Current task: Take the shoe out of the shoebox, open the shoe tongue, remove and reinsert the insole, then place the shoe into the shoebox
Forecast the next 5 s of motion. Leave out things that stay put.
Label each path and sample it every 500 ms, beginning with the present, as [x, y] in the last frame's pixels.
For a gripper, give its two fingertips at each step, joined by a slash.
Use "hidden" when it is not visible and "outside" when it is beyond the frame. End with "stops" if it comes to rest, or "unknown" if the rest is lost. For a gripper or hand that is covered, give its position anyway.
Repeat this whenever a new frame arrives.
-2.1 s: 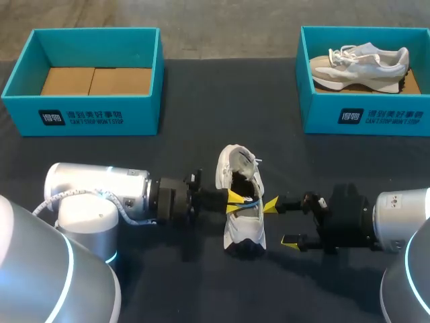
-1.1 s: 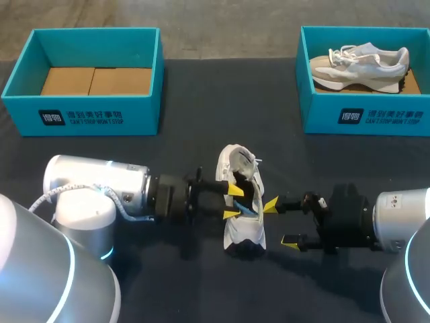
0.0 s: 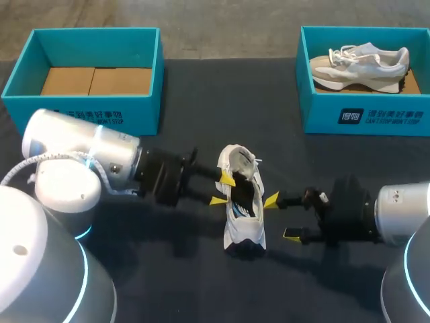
robot's left gripper: [233, 185]/[228, 198] [237, 176]/[228, 189] [237, 173]/[228, 183] [239, 183]/[232, 188] [236, 187]/[236, 187] [238, 186]/[237, 186] [232, 195]/[232, 195] [228, 205]/[227, 204] [233, 207]/[233, 206] [235, 210]/[235, 210] [234, 215]/[233, 215]
robot's right gripper: [266, 207]/[283, 232] [284, 204]/[304, 228] [312, 197]/[333, 221] [332, 192]/[354, 216] [344, 190]/[366, 215] stops

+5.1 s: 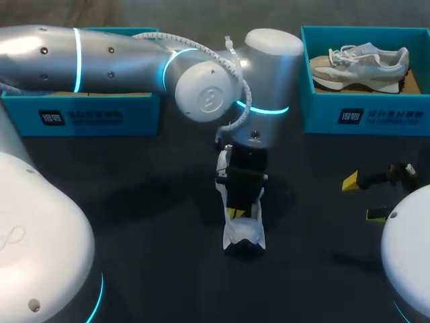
robot's left gripper: [233, 216]/[233, 216] [237, 223]/[236, 223] [239, 224]/[239, 224] [244, 220]/[244, 220] [242, 227]/[241, 227] [245, 229]/[245, 229] [246, 216]/[245, 216] [239, 229]/[239, 229] [246, 227]/[246, 226] [247, 211]/[246, 211] [248, 207]/[241, 207]

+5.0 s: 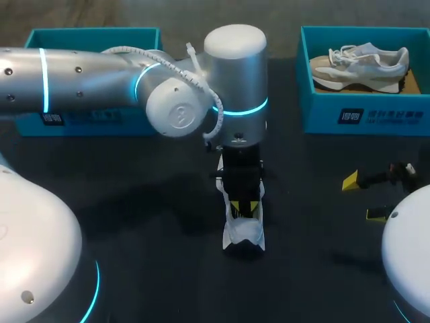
robot's left gripper: [248, 207]/[241, 207] [258, 199]/[228, 200] [262, 190]/[230, 191] [259, 181]/[227, 183] [258, 166]/[228, 168] [251, 148]/[230, 150] [250, 160]/[238, 161] [243, 175]/[231, 176] [242, 183]/[231, 184] [240, 187]/[229, 187] [242, 177]/[231, 178]

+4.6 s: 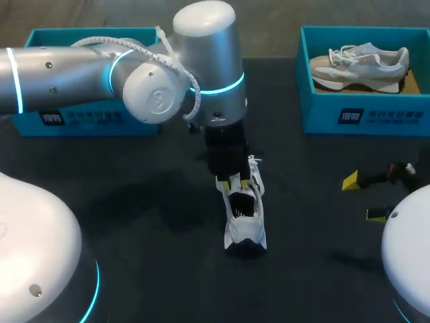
robot's left gripper: [241, 186]/[230, 187] [241, 179]/[230, 180] [242, 187]/[234, 187] [247, 177]/[237, 178] [254, 183]/[221, 191] [249, 187]/[212, 200] [250, 188]/[215, 204] [248, 192]/[227, 219] [244, 200]/[240, 232] [250, 210]/[250, 240] [251, 219]/[250, 247]

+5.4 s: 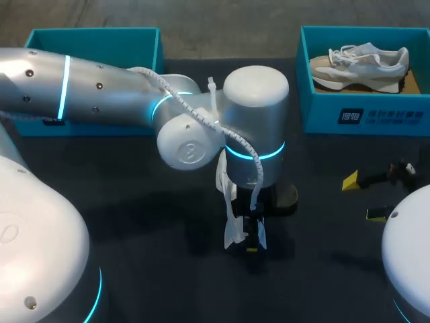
white sneaker with black heel: [243, 201] [242, 195] [241, 190] [241, 184] [229, 146] [218, 108] [212, 84] [202, 73] [169, 53] [129, 38] [92, 23]
robot's left gripper: [251, 230]/[252, 249] [248, 233]/[249, 249] [245, 240]/[246, 246] [245, 229]/[245, 235] [235, 193]/[235, 199] [215, 147]/[215, 152] [214, 118]/[214, 123] [212, 113]/[212, 118] [172, 91]/[173, 96] [121, 69]/[121, 74] [82, 54]/[81, 58]

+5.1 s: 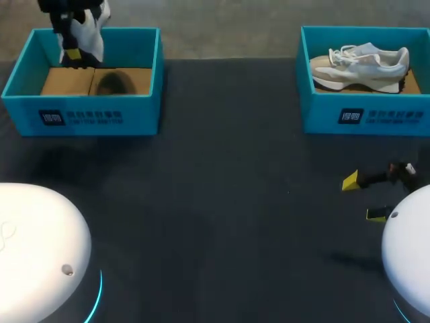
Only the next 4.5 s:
white sneaker with black heel: [85, 20] [62, 12] [64, 11] [63, 13] [60, 19] [62, 23] [65, 27] [67, 33] [69, 38] [69, 44]
robot's left gripper: [77, 52]/[76, 56] [53, 41]/[52, 44] [53, 39]/[52, 43] [51, 40]/[50, 43] [29, 44]/[25, 47] [14, 39]/[7, 42] [7, 39]/[0, 40] [11, 41]/[4, 41] [16, 41]/[10, 40] [17, 42]/[11, 42]

